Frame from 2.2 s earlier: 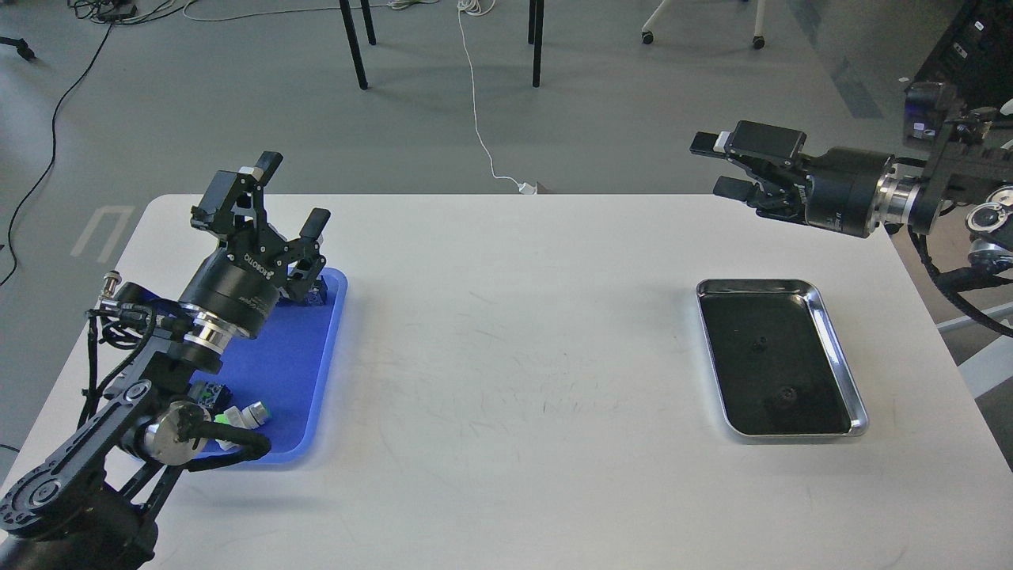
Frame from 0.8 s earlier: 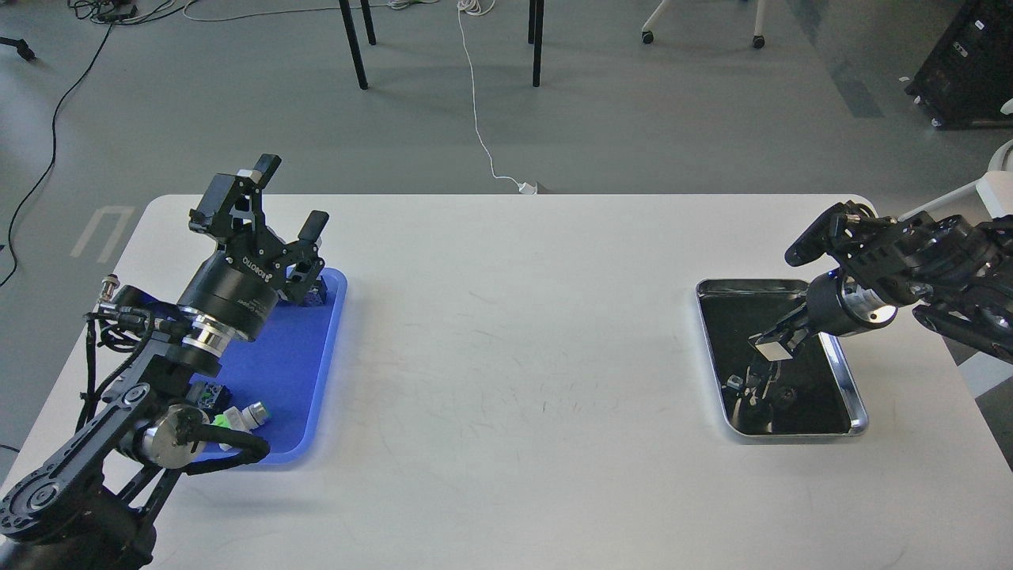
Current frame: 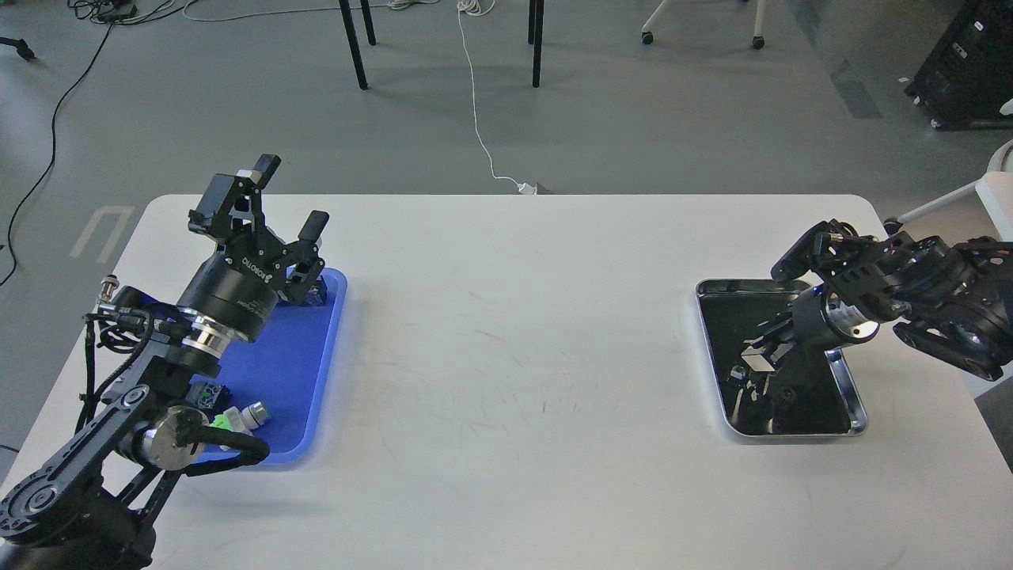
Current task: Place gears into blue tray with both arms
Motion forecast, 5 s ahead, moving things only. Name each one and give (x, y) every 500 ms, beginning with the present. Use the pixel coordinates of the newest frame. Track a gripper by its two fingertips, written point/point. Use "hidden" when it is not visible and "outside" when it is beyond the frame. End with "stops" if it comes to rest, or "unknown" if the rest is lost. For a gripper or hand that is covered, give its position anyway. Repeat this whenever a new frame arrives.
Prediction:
small black gear: (760, 342) (749, 345) (634, 327) (537, 344) (538, 357) (530, 362) stops
robot's left gripper: (271, 161)/(319, 212) (269, 159)/(318, 210) (270, 155)/(320, 207) (265, 154)/(314, 206) (263, 158)/(312, 210) (262, 163)/(311, 215) (257, 161)/(306, 213) (301, 172)/(334, 223) (550, 327)/(515, 303) (552, 383)/(532, 330) (538, 372)/(530, 348)
robot's right gripper: (751, 350)/(760, 341) (741, 338)/(746, 333) (630, 288)/(635, 282) (523, 342)/(528, 335) (527, 355)/(533, 349) (522, 367)/(540, 349) (484, 342)/(524, 313) (603, 185)/(628, 214) (799, 175)/(755, 227) (820, 200)/(771, 251) (819, 201)/(771, 251)

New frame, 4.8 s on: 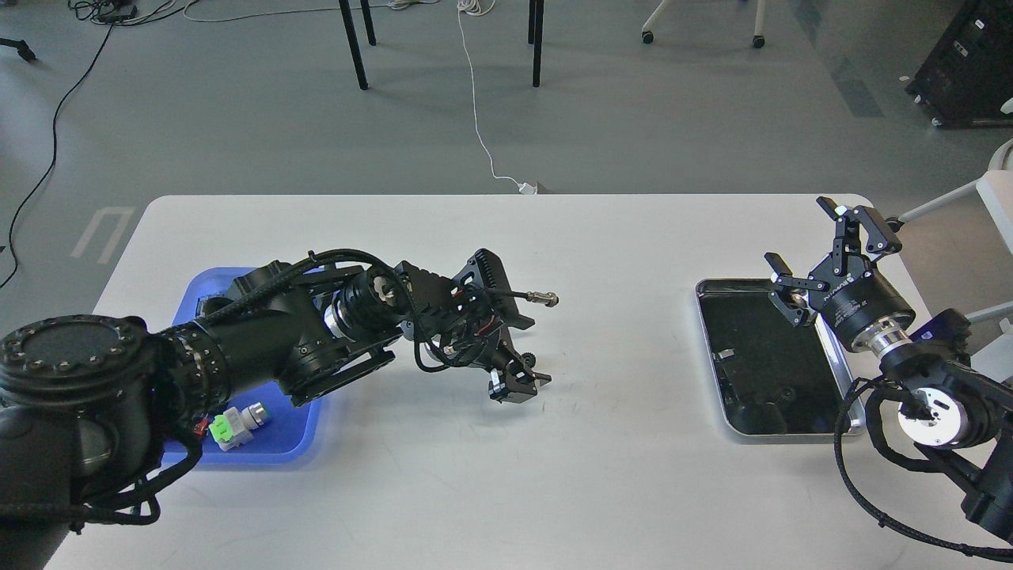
small black gear: (527, 361) (523, 351) (511, 320) hidden hidden hidden (228, 364) stops
robot's left gripper: (547, 375)/(533, 336) (533, 371)/(528, 356) (518, 329)/(515, 319) (316, 340)/(312, 329) (224, 352)/(216, 340) (244, 364)/(215, 327) (354, 255)/(314, 237) (353, 105)/(382, 161) (340, 124)/(381, 183) stops
robot's right gripper: (820, 200)/(771, 251) (817, 202)/(769, 253) (816, 199)/(768, 250) (813, 195)/(764, 246) (814, 193)/(765, 244) (811, 193)/(762, 244) (814, 191)/(765, 244) (779, 216)/(778, 267) (843, 343)/(894, 315) (802, 392)/(832, 357) (789, 403)/(815, 372)

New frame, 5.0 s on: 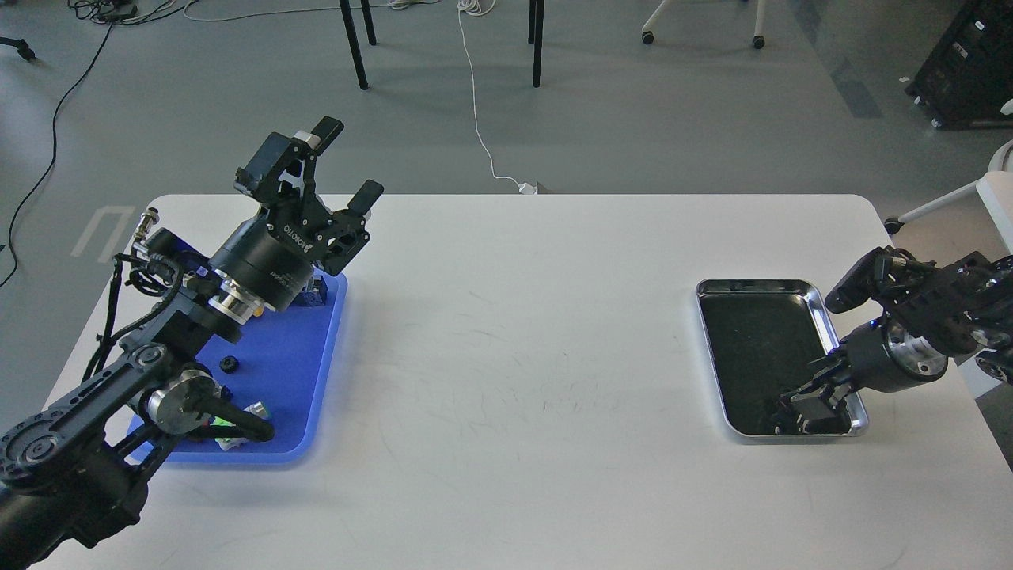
small black gear: (787, 394) (787, 394) (784, 397) (762, 377) (647, 321) (543, 368) (533, 370) stops
robot's left gripper: (333, 125)/(374, 183) (331, 123)/(373, 182) (331, 123)/(373, 182) (330, 123)/(372, 181) (330, 122)/(372, 180) (314, 111)/(357, 171) (314, 112)/(357, 171) (313, 113)/(356, 172) (373, 150)/(392, 201) (563, 366)/(529, 329) (556, 389)/(543, 348)
robot's right gripper: (788, 404)/(814, 373) (780, 402)/(799, 380) (785, 399)/(792, 391) (777, 380)/(783, 373) (640, 320)/(645, 312) (541, 365)/(547, 356) (527, 377)/(536, 363) (496, 366)/(530, 328) (610, 177)/(631, 214) (787, 186)/(747, 238) (805, 201)/(765, 252)

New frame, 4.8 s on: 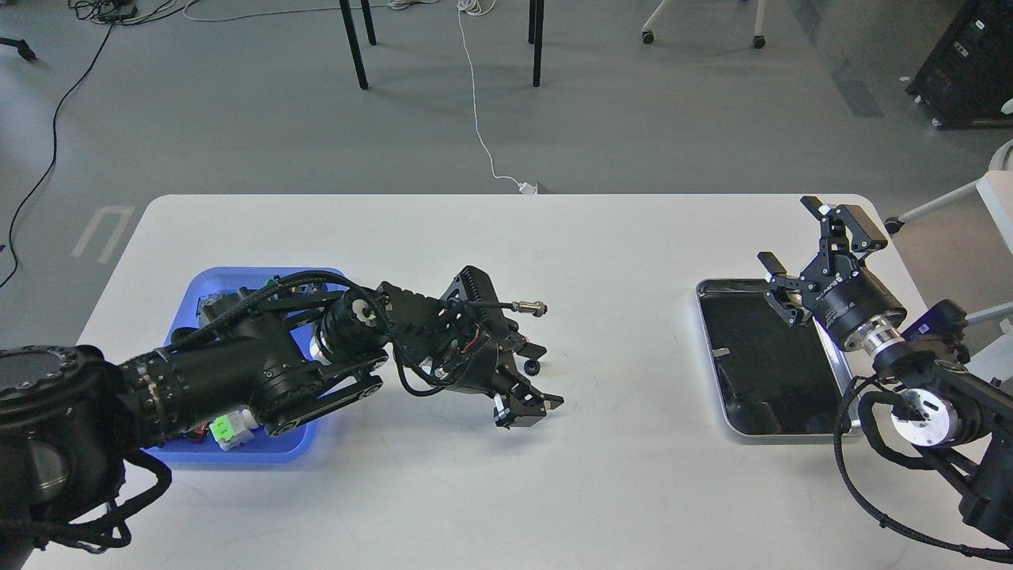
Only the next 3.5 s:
small black gear: (532, 367) (532, 367) (532, 367) hidden hidden hidden (258, 359) (258, 359)
robot's left gripper: (560, 401)/(544, 360) (544, 379)/(534, 349) (539, 374)/(537, 366) (450, 324)/(446, 315) (284, 355)/(277, 346) (281, 364)/(251, 329) (388, 215)/(354, 219) (324, 151)/(352, 204)
robot's right gripper: (805, 200)/(764, 250) (804, 202)/(763, 252) (803, 202)/(762, 252) (802, 200)/(761, 251) (796, 202)/(755, 252) (795, 203)/(755, 254) (788, 192)/(746, 245) (778, 188)/(736, 241)

